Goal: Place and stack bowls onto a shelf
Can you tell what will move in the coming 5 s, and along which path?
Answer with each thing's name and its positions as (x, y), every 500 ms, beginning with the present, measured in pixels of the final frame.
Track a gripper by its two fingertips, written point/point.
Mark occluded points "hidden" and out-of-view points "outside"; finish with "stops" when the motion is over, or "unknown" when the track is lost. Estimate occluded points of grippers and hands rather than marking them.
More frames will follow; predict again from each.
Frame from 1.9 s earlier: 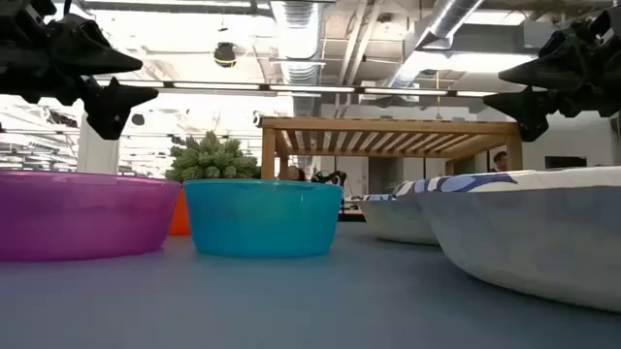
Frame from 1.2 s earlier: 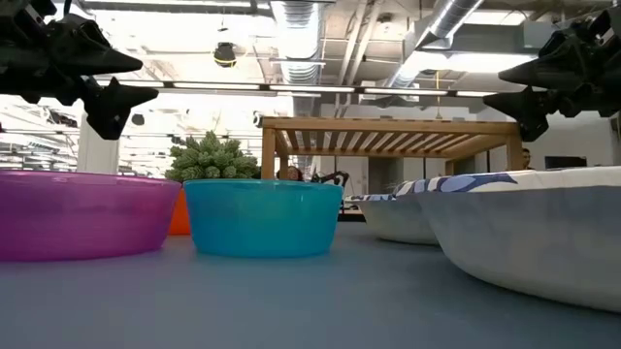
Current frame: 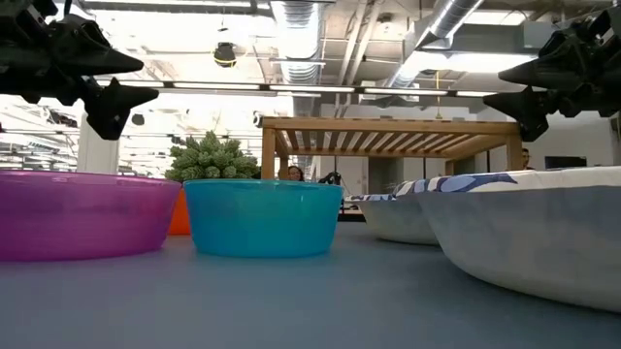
robot's left gripper: (161, 96)/(151, 71) (163, 99)/(159, 73) (165, 103)/(164, 75) stops
robot's right gripper: (497, 78)/(481, 103) (495, 74)/(482, 106) (490, 71)/(486, 109) (501, 22)/(489, 61) outside (549, 54)/(560, 96) outside outside outside/(608, 145) (618, 215)/(607, 192) outside

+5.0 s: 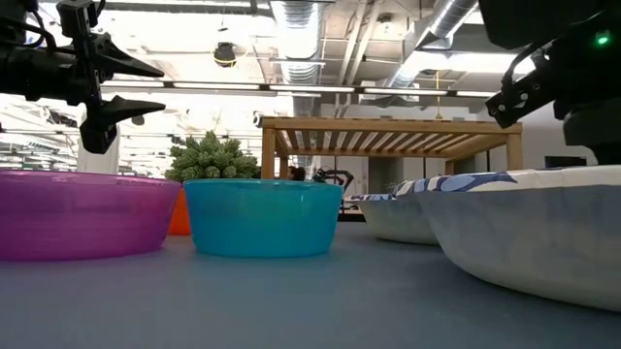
white paper bowl with blue patterned rim: hidden hidden hidden hidden hidden (524, 37) (465, 21) (410, 47) (416, 86) (428, 99) (431, 105)
robot's right gripper: outside outside outside outside outside outside outside (415, 26)/(415, 26) (431, 80)/(431, 80) (446, 99)/(445, 99) (448, 103)/(447, 102)

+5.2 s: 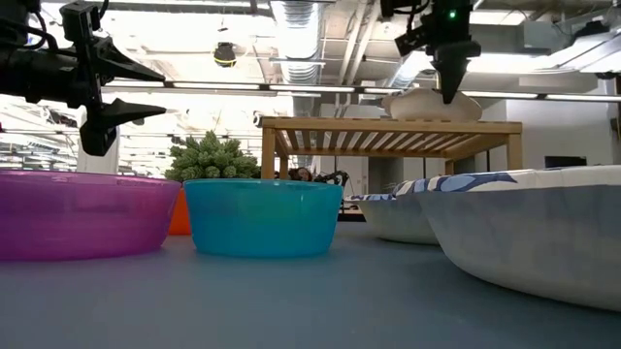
robot's right gripper: (448, 103)/(448, 103) (443, 103)/(442, 103) (448, 104)/(448, 103) (449, 106)/(448, 103) (428, 68)/(434, 71) outside outside outside outside outside outside

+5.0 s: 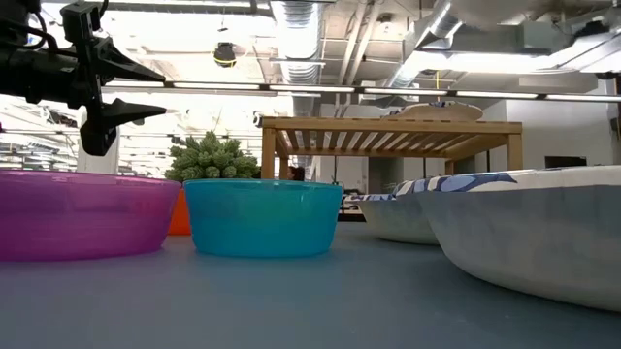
white paper bowl with blue patterned rim: (490, 5) (432, 20) (425, 80) (429, 89) (433, 92) (436, 101) (435, 106) (434, 111) stops
robot's right gripper: outside outside (436, 69)/(436, 69) (439, 78)/(439, 78) (442, 83)/(442, 83) (444, 86)/(442, 84) (422, 53)/(423, 57) (410, 20)/(413, 36) (423, 82)/(426, 95) (469, 152)/(470, 153) (486, 160)/(508, 161)

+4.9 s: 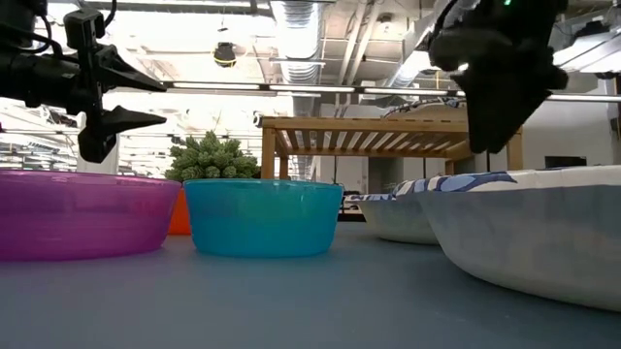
white paper bowl with blue patterned rim: (432, 218) (432, 218) (432, 218) (434, 215) (436, 77) (444, 11) (446, 25) (440, 61) (435, 97) (433, 106) (432, 109)
robot's right gripper: (476, 155)/(493, 155) (514, 190)/(544, 194) (501, 213)/(533, 218) (507, 221)/(509, 222) (495, 132)/(496, 132) (471, 2)/(472, 3) (485, 41)/(485, 41) (464, 84)/(464, 85) (465, 99)/(466, 99) (456, 101)/(470, 106) (471, 80)/(490, 88)

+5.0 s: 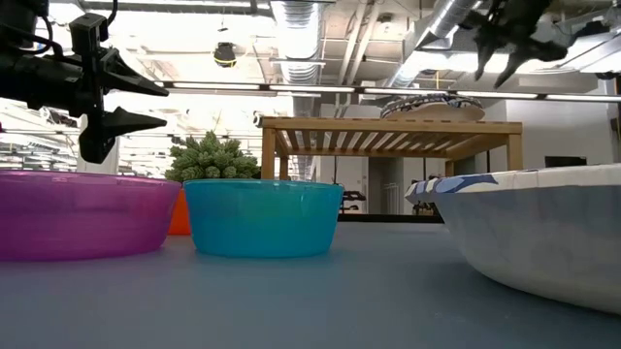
white paper bowl with blue patterned rim: (565, 235) (565, 235) (565, 235) (565, 235) (558, 235) (554, 235) (464, 62) (407, 32) (408, 59) (419, 88) (425, 95)
robot's right gripper: (471, 80)/(490, 88) (528, 81)/(550, 94) (540, 139)/(565, 160) (587, 164)/(602, 185) outside outside (531, 71)/(531, 72) (440, 20)/(440, 20) (464, 51)/(464, 51) (462, 82)/(462, 82) (453, 84)/(464, 90)

